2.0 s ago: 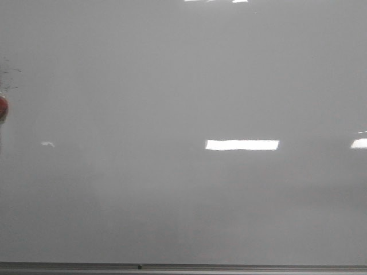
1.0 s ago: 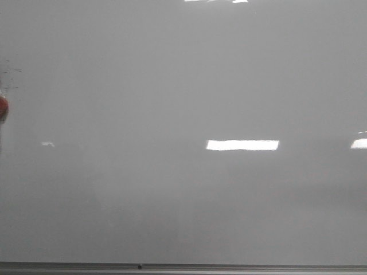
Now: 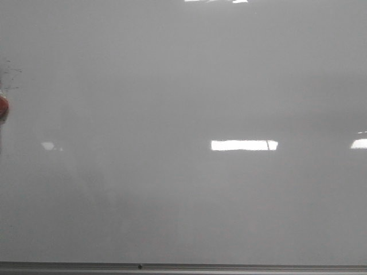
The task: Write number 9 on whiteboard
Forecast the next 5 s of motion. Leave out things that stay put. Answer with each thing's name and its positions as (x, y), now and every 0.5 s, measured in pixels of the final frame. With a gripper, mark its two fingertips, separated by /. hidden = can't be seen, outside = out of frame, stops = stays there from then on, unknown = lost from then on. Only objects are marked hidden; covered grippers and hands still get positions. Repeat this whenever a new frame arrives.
black marker with taped red magnet: (1, 107) hidden hidden hidden hidden (5, 105) (40, 97) (89, 76) (91, 72) (93, 69) (135, 61)
left gripper: outside outside outside (15, 121)/(0, 129) (21, 115)/(5, 129) (22, 107)/(9, 132) (38, 108)/(30, 123) (71, 122)/(63, 99) (74, 119)/(65, 95) (77, 116)/(68, 92) (55, 96)/(46, 85)
right gripper: outside outside outside outside outside outside outside outside outside (122, 57)/(106, 36) (157, 53)/(146, 34)

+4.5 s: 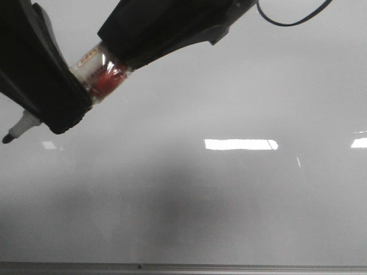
black marker with taped red magnet: (93, 69) (136, 61) (179, 53) (206, 45) (176, 41) (203, 53) (207, 57) (198, 90) (112, 64) (66, 47) (62, 53)
left gripper: (77, 116)/(68, 92) (54, 95)/(45, 84) (30, 74)/(22, 77) (10, 55)/(4, 70) (5, 45)/(2, 62) (5, 45)/(2, 62) (5, 45)/(2, 62) (5, 46)/(3, 63) (40, 80)/(50, 53) (46, 86)/(51, 63) (38, 90)/(42, 68)
right gripper: (122, 57)/(106, 36) (159, 53)/(147, 34) (195, 48)/(188, 33) (216, 44)/(213, 31) (183, 42)/(180, 29) (210, 51)/(207, 39) (215, 55)/(212, 42) (209, 89)/(203, 74) (145, 58)/(126, 34) (110, 36)/(86, 9) outside

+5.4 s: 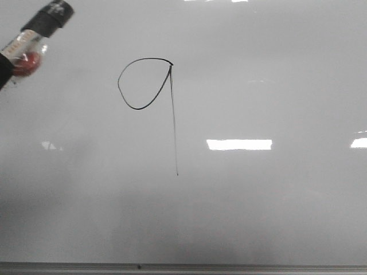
black marker with taped red magnet: (18, 52) hidden (2, 96) (1, 97) stops
left gripper: (7, 72)/(2, 58) outside (15, 92)/(1, 113) (15, 94)/(8, 116) outside outside outside outside outside outside outside

